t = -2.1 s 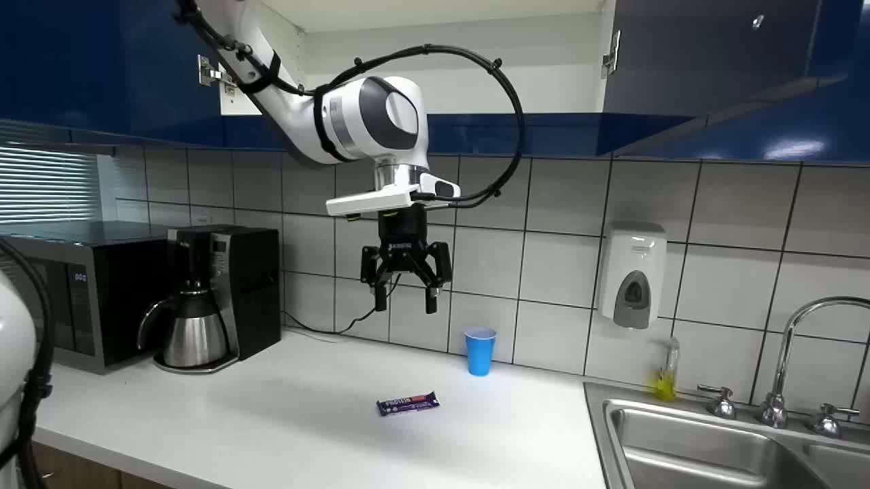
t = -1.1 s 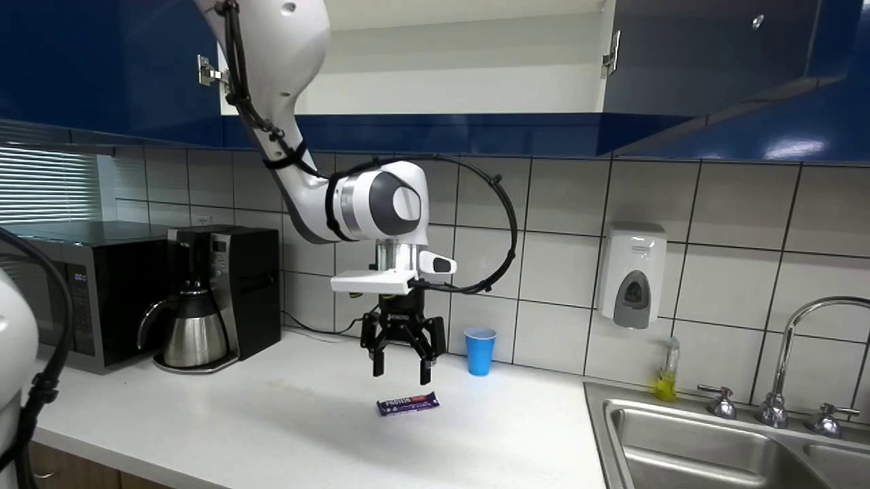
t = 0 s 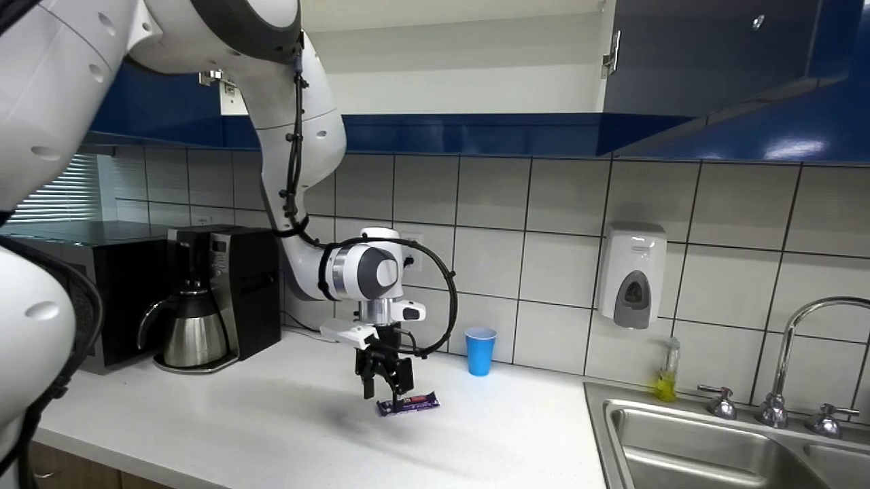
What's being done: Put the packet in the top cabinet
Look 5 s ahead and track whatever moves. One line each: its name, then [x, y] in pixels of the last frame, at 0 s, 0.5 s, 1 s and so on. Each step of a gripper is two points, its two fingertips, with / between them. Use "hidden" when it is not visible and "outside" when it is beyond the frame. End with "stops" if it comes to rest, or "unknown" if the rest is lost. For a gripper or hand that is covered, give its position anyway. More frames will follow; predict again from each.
gripper: [399, 410]/[370, 399] [408, 413]/[384, 398] [410, 408]/[389, 393] [411, 409]/[393, 393] [416, 410]/[400, 394] [417, 413]/[402, 396] [417, 413]/[405, 400] [417, 408]/[409, 400] [417, 407]/[410, 400] [419, 398]/[412, 391] [421, 389]/[410, 385]

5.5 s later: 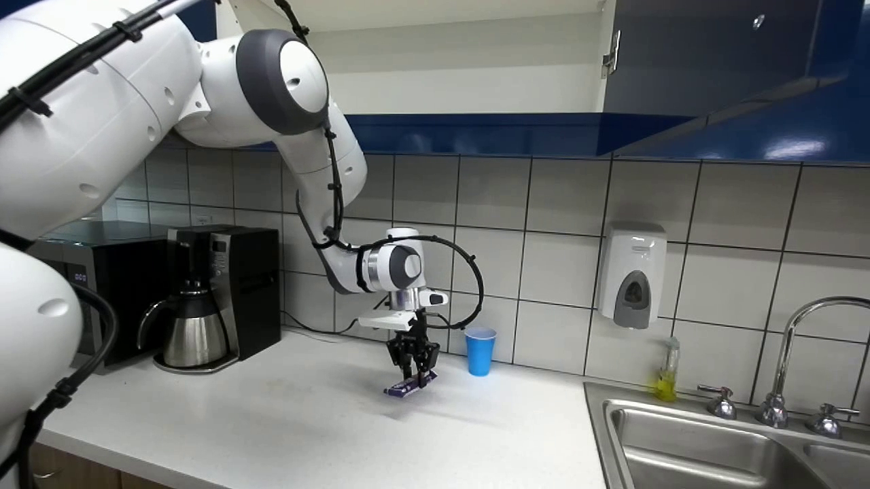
purple protein bar packet: [411, 384] [404, 380] [396, 375] [386, 370] [377, 367] [375, 370] [373, 372] [372, 372] [372, 373] [368, 375] [363, 383]
gripper: [423, 386]/[410, 384] [418, 380]/[403, 380] [408, 376]/[392, 376] [397, 371]/[382, 370] [390, 366]/[374, 364] [387, 367]/[371, 365] [386, 373]/[370, 371] [386, 374]/[370, 372] [386, 374]/[370, 372] [383, 377]/[366, 375] [379, 387]/[362, 384]

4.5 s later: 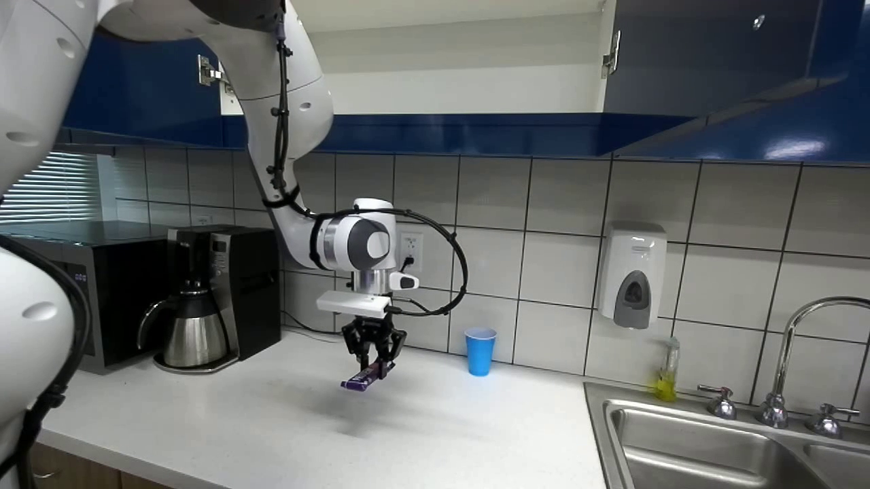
purple protein bar packet: [368, 375] [364, 383] [354, 385] [343, 382] [335, 369] [329, 350] [325, 318] [318, 291] [313, 270] [310, 248] [306, 228]
gripper: [383, 377]/[366, 374] [380, 386]/[362, 383] [369, 389]/[351, 387] [359, 385]/[339, 382] [353, 371]/[333, 369] [346, 353]/[325, 351] [344, 320]/[323, 318] [338, 293]/[316, 292] [334, 273]/[312, 272] [329, 251]/[306, 250] [326, 231]/[304, 230]

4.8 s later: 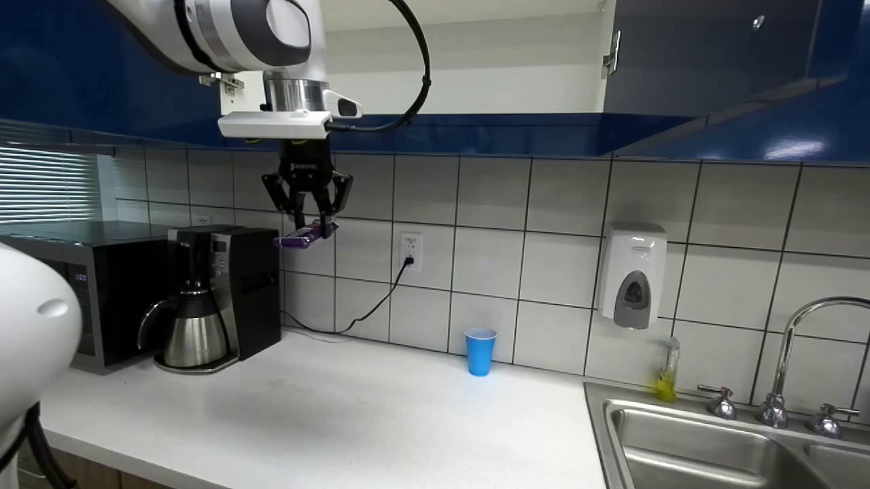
purple protein bar packet: [307, 235] [305, 218] [304, 196] [301, 179] [295, 158] [296, 128] [301, 110] [312, 108] [319, 115] [319, 103] [324, 92]
gripper: [327, 237]/[305, 237] [325, 221]/[302, 221] [325, 200]/[302, 200] [321, 183]/[299, 183] [317, 161]/[294, 161] [317, 133]/[293, 133] [320, 108]/[297, 108] [330, 111]/[309, 111] [336, 117]/[316, 117] [335, 106]/[315, 106] [340, 95]/[320, 95]

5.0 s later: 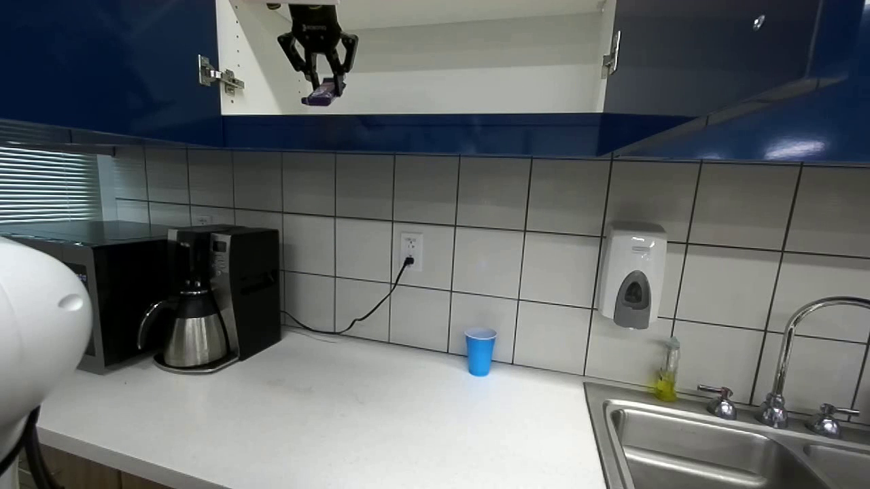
purple protein bar packet: [324, 92] [329, 87] [338, 93] [346, 99] [350, 101] [350, 103] stops
gripper: [340, 95]/[320, 95] [345, 89]/[326, 89] [353, 94]/[336, 94] [362, 103]/[345, 103] [365, 104]/[348, 104] [365, 105]/[348, 105] [366, 109]/[349, 108] [374, 109]/[345, 109] [381, 107]/[343, 107] [381, 107]/[344, 107] [379, 100]/[340, 100]

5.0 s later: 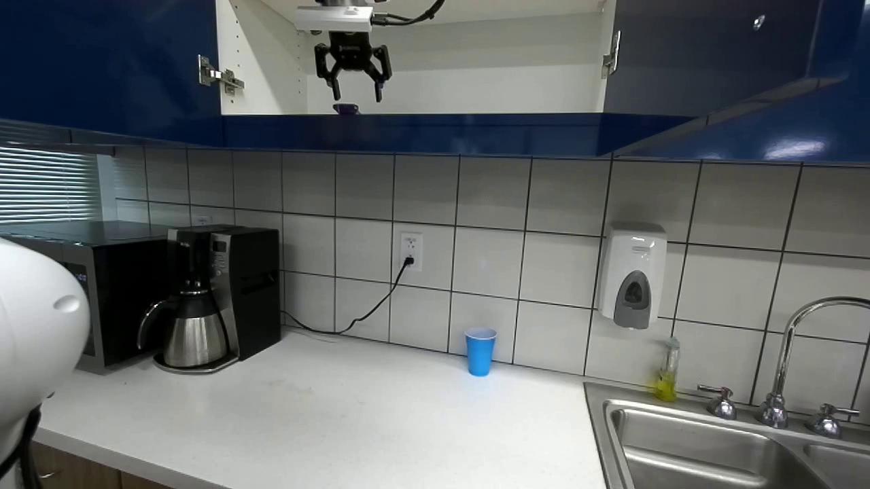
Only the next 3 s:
gripper: [379, 100]/[340, 100] [375, 90]/[335, 90] [371, 92]/[328, 93] [365, 116]/[317, 115] [351, 182]/[299, 179] [335, 257]/[281, 252] [331, 301]/[276, 296]

